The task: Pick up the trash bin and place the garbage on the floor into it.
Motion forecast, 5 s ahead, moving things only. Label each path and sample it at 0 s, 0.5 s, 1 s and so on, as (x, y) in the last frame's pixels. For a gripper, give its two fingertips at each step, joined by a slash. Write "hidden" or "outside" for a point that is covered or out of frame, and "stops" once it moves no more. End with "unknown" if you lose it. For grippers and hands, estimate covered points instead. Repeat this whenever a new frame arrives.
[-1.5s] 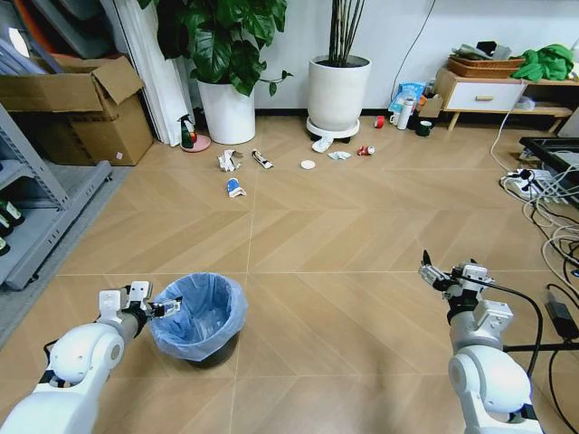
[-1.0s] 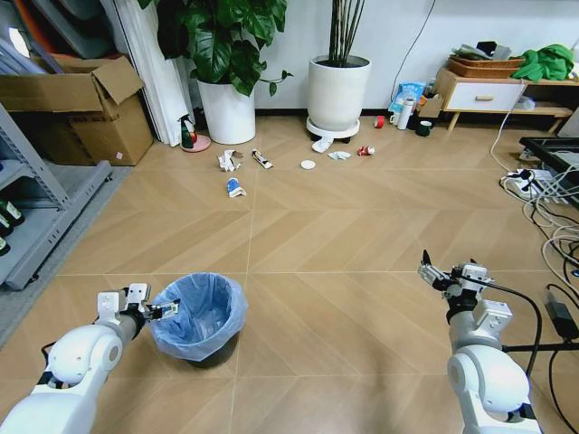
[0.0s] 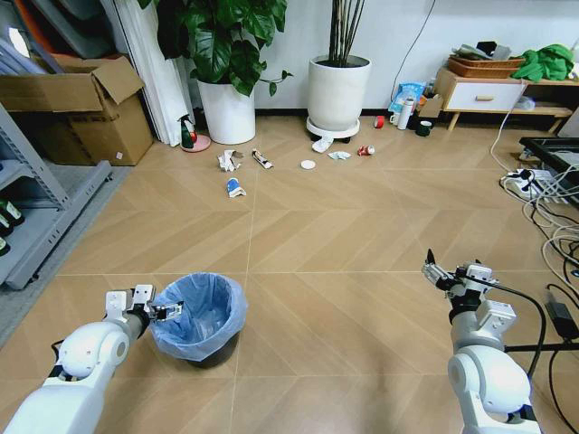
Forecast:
trash bin with blue liner: (199, 319) (199, 319) (199, 319) (199, 319) (198, 309) (194, 283) (192, 263) (194, 265) (193, 266) (195, 268) (199, 268)
crushed blue and white paper cup: (235, 188) (235, 188) (235, 188) (235, 188) (235, 188) (235, 188) (235, 188) (235, 189) (234, 194) (233, 201) (237, 209)
crumpled white and brown paper: (230, 161) (230, 161) (230, 161) (230, 161) (230, 161) (230, 161) (230, 161) (230, 162) (229, 165) (228, 171) (231, 177)
long black and white wrapper: (262, 159) (262, 159) (262, 159) (262, 159) (262, 159) (262, 159) (262, 159) (262, 160) (262, 163) (261, 169) (265, 175)
round white cup lid: (308, 165) (308, 165) (308, 165) (308, 165) (308, 165) (308, 165) (308, 165) (308, 165) (308, 169) (309, 174) (314, 181)
robot's left gripper: (150, 304)/(182, 303) (148, 305)/(180, 304) (155, 307)/(180, 306) (164, 308)/(172, 308) (168, 307)/(168, 307) (154, 274)/(154, 274) (152, 257)/(152, 257) (153, 258)/(154, 258) (153, 264)/(153, 264) (155, 263)/(155, 263) (158, 264)/(158, 264)
robot's right gripper: (474, 260)/(432, 251) (474, 261)/(433, 251) (476, 261)/(434, 251) (476, 260)/(435, 251) (477, 261)/(435, 251) (483, 257)/(440, 247) (483, 255)/(439, 247) (487, 254)/(441, 247) (480, 253)/(435, 246) (476, 253)/(432, 247) (474, 255)/(430, 249)

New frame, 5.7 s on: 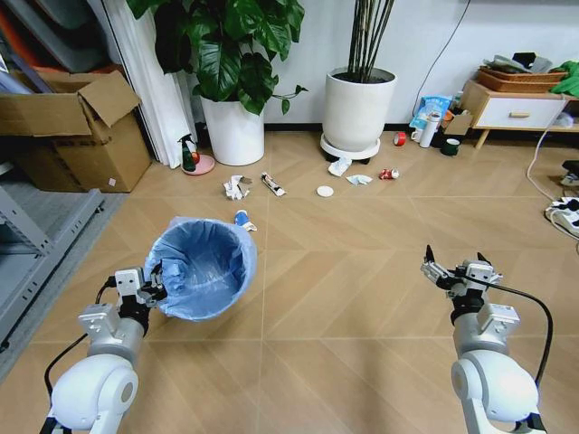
trash bin with blue liner: (201, 269) (201, 269) (201, 269) (200, 269) (197, 270) (194, 271) (182, 269) (170, 268) stops
crushed blue and white paper cup: (244, 222) (253, 238) (263, 258) (272, 281) (284, 310) (288, 323) stops
crumpled white and brown paper: (237, 187) (243, 200) (252, 214) (261, 231) (270, 252) (272, 261) stops
long black and white wrapper: (273, 184) (281, 196) (292, 210) (303, 226) (314, 244) (317, 252) stops
round white cup lid: (325, 191) (336, 203) (350, 218) (365, 235) (380, 254) (386, 262) stops
robot's left gripper: (160, 264)/(160, 264) (161, 264)/(161, 264) (161, 264)/(161, 264) (160, 265)/(160, 265) (158, 266)/(158, 266) (157, 266)/(157, 266) (139, 268)/(139, 267) (127, 267)/(128, 267) (126, 266)/(126, 266) (128, 267)/(129, 267) (130, 267)/(130, 267)
robot's right gripper: (475, 253)/(431, 247) (474, 253)/(430, 247) (473, 253)/(429, 247) (472, 253)/(429, 248) (468, 255)/(425, 249) (462, 255)/(421, 251) (373, 259)/(343, 261) (309, 302)/(284, 311) (299, 314)/(276, 324) (295, 317)/(277, 324) (291, 321)/(287, 322)

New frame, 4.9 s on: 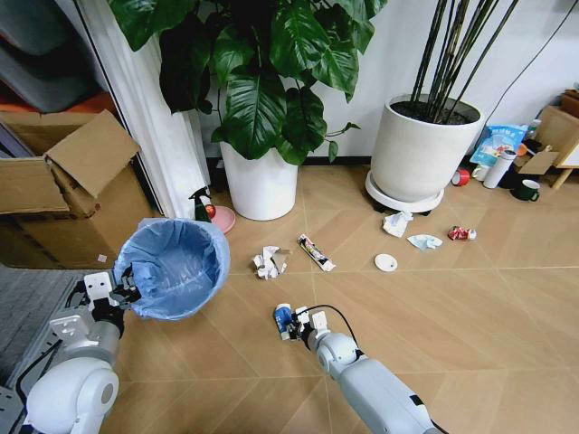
trash bin with blue liner: (172, 269) (171, 270) (178, 279) (194, 288) (196, 280) (190, 274) (186, 272) (184, 273) (183, 273) (168, 272) (162, 271)
crushed blue and white paper cup: (286, 322) (294, 302) (295, 206) (187, 226) (193, 274) (200, 292) (196, 295) (194, 297) (193, 297) (180, 295) (176, 295)
crumpled white and brown paper: (271, 262) (271, 262) (271, 262) (271, 262) (271, 262) (271, 262) (271, 264) (272, 268) (269, 297) stops
long black and white wrapper: (317, 253) (317, 253) (317, 253) (317, 253) (317, 253) hidden hidden (318, 258) (321, 283) stops
round white cup lid: (385, 262) (385, 262) (385, 262) (385, 262) (385, 262) (385, 262) (387, 264) (389, 268) (398, 296) stops
robot's left gripper: (130, 267)/(130, 267) (128, 267)/(129, 267) (139, 277)/(139, 277) (159, 277)/(159, 277) (164, 269)/(164, 269) (159, 269)/(159, 269) (143, 263)/(143, 263) (146, 267)/(146, 267) (144, 267)/(144, 267) (124, 268)/(124, 268) (119, 268)/(120, 268)
robot's right gripper: (291, 321)/(285, 323) (298, 301)/(298, 301) (297, 193)/(297, 193) (189, 231)/(189, 231) (195, 254)/(187, 258) (221, 225)/(193, 236) (319, 208)/(289, 214) (341, 244)/(312, 248) (337, 256)/(309, 261) (290, 263)/(268, 275) (274, 279)/(253, 291)

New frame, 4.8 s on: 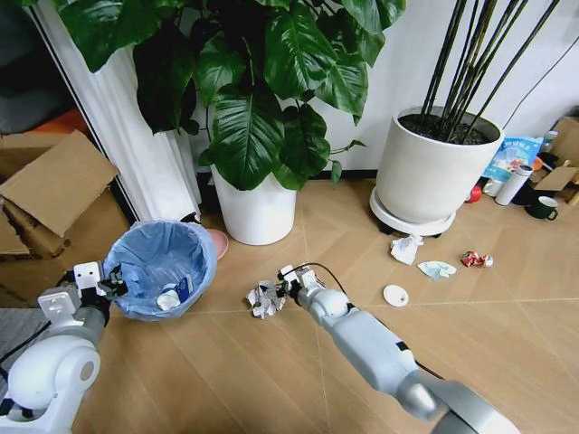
trash bin with blue liner: (161, 270) (163, 272) (164, 272) (166, 272) (166, 276) (173, 289) (187, 289) (193, 284) (189, 280) stops
crushed blue and white paper cup: (175, 294) (176, 297) (178, 296) (180, 296) (181, 300) (186, 313) (198, 310) (201, 308) (201, 301) (201, 299) (205, 304)
crumpled white and brown paper: (267, 299) (266, 299) (268, 296) (270, 294) (278, 257) (285, 206) (219, 224) (179, 256) (189, 287) stops
robot's left gripper: (119, 267)/(119, 267) (120, 269)/(121, 269) (125, 269)/(125, 268) (125, 268)/(125, 268) (125, 269)/(125, 269) (137, 284)/(137, 284) (158, 278)/(159, 278) (158, 274)/(158, 274) (155, 271)/(155, 271) stops
robot's right gripper: (282, 273)/(261, 285) (269, 281)/(248, 293) (273, 287)/(258, 295) (270, 291)/(266, 293) (273, 268)/(273, 268) (289, 205)/(289, 205) (235, 215)/(235, 215) (187, 252)/(185, 253) (208, 233)/(187, 244) (320, 223)/(291, 230) (349, 246)/(320, 251)

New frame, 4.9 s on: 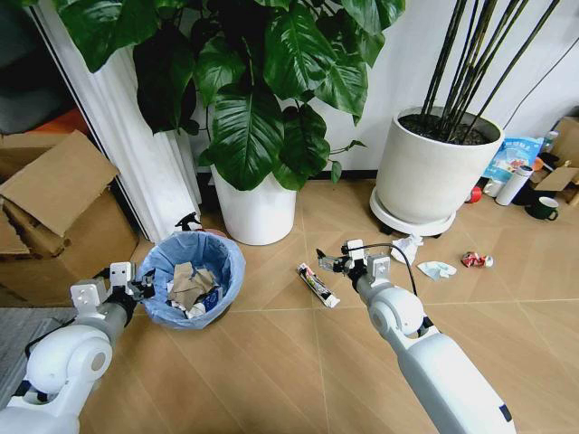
trash bin with blue liner: (191, 279) (193, 279) (194, 282) (193, 282) (191, 282) (189, 281) (188, 280) (188, 280) (188, 285) (197, 299) (205, 306)
crushed blue and white paper cup: (204, 304) (206, 304) (207, 307) (205, 307) (204, 307) (203, 306) (203, 306) (203, 305) (201, 310) (209, 323) (218, 327)
crumpled white and brown paper: (191, 286) (193, 286) (194, 288) (191, 288) (190, 288) (189, 286) (188, 285) (189, 284) (187, 290) (196, 305) (204, 311)
long black and white wrapper: (318, 286) (303, 286) (303, 294) (306, 315) (307, 319) (307, 318) (306, 317) (308, 319) (312, 287) (281, 250) (233, 249)
robot's left gripper: (153, 272)/(153, 272) (155, 272)/(155, 272) (156, 274)/(156, 274) (154, 275)/(155, 275) (148, 274)/(148, 274) (148, 274)/(148, 274) (147, 273)/(147, 273) (148, 271)/(148, 271) (147, 275)/(147, 275) (161, 291)/(161, 291) (173, 293)/(173, 293)
robot's right gripper: (348, 244)/(319, 249) (349, 250)/(320, 255) (350, 256)/(322, 261) (339, 270)/(312, 278) (316, 297)/(295, 310) (314, 307)/(292, 318) (307, 312)/(292, 319) (302, 316)/(299, 317) (312, 287)/(311, 287) (283, 235)/(283, 235) (206, 245)/(205, 245)

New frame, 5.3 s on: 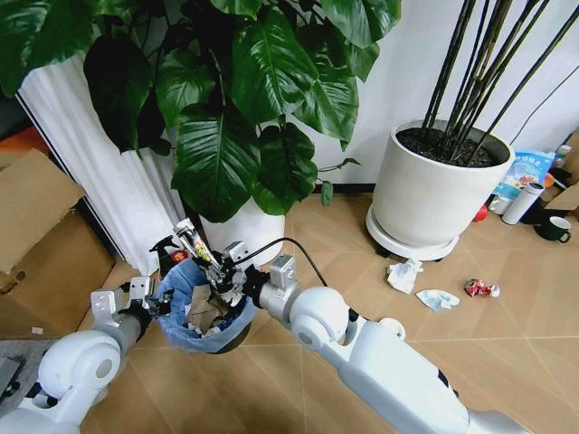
trash bin with blue liner: (206, 305) (204, 298) (200, 294) (202, 295) stops
crumpled white and brown paper: (206, 309) (200, 308) (194, 307) (196, 308) stops
long black and white wrapper: (207, 259) (214, 295) (210, 294) (212, 295) stops
round white cup lid: (391, 330) (391, 330) hidden (375, 328) (343, 330) (339, 331) (339, 331) (338, 331) (341, 314) (344, 297) (346, 284)
robot's right gripper: (202, 254)/(195, 259) (218, 244)/(193, 261) (303, 242)/(274, 250) (339, 259)/(311, 265) (358, 275)/(331, 280) (368, 305)/(342, 307) (367, 322)/(342, 322) (358, 323)/(339, 324) (351, 326)/(346, 326) (350, 323)/(350, 323) (352, 260)/(352, 260)

